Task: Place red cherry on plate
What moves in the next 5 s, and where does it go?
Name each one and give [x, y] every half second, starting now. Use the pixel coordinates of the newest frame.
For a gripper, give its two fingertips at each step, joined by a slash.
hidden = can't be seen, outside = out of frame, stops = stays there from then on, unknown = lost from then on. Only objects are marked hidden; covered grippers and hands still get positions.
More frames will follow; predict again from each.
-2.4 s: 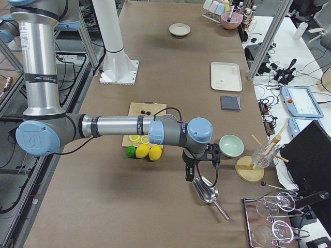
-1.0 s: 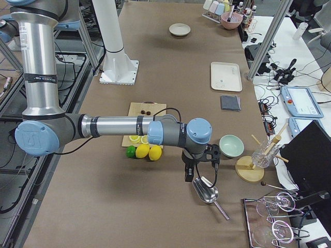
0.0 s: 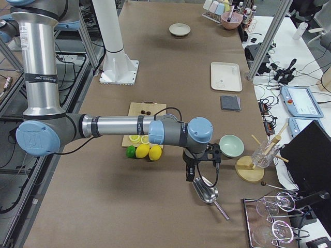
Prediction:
round cream plate: [179, 29] [179, 29] [179, 29] [179, 29] [179, 29] [179, 29] [181, 28] [183, 26] [184, 24] [196, 26] [192, 42]
robot's left gripper: outside outside outside outside/[189, 1] [192, 7]/[190, 11] [187, 21]/[185, 24] [184, 25]/[182, 28] [182, 27]/[181, 28] [185, 22]/[185, 22] [196, 22]/[196, 22] [193, 41]/[193, 41]
robot's right gripper: [189, 159]/[188, 178] [189, 159]/[189, 178] [189, 159]/[189, 177] [190, 158]/[190, 177] [192, 156]/[191, 174] [192, 155]/[192, 173] [193, 154]/[193, 173] [193, 154]/[193, 172] [194, 152]/[194, 170] stops

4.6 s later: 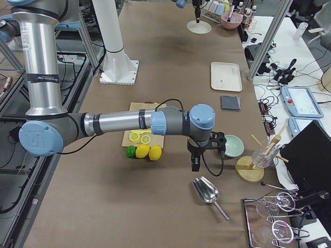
round cream plate: [199, 27] [190, 47] [182, 63] [176, 70] [175, 72] stops
robot's left gripper: [196, 25]/[196, 25] [191, 45]/[191, 45] [176, 61]/[176, 61] [172, 65]/[172, 65] [172, 65]/[172, 66] [182, 54]/[184, 57] [197, 35]/[197, 40] [198, 28]/[198, 32] stops
robot's right gripper: [194, 150]/[194, 169] [194, 151]/[194, 169] [194, 151]/[194, 169] [196, 145]/[195, 163] [195, 119]/[193, 134] [185, 96]/[183, 109] [170, 89]/[166, 100] [154, 101]/[151, 113] [147, 107]/[145, 119] [144, 107]/[142, 118] [143, 112]/[143, 114]

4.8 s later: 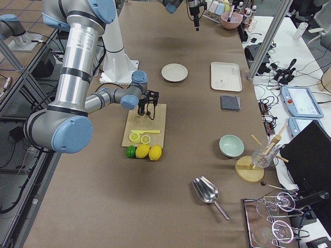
dark red cherry: [143, 112] [145, 111] [153, 100] [166, 83] [168, 78] [167, 76] stops
dark red cherry: [148, 113] [151, 112] [159, 102] [171, 84] [173, 79] [173, 77] stops
robot's left gripper: [197, 28]/[197, 32] [197, 28]/[196, 32] [197, 27]/[196, 32] [198, 20]/[196, 25] [196, 13]/[193, 18] [193, 11]/[191, 16] [192, 10]/[189, 15] [192, 8]/[190, 13] outside/[190, 3] outside outside
robot's right gripper: [143, 109]/[142, 116] [145, 112]/[145, 112] [151, 104]/[151, 105] [166, 85]/[166, 85] [174, 69]/[174, 69] [172, 70]/[172, 70] [172, 67]/[172, 71] [185, 68]/[184, 77] [195, 97]/[197, 108] [193, 134]/[195, 150] [188, 162]/[190, 181]

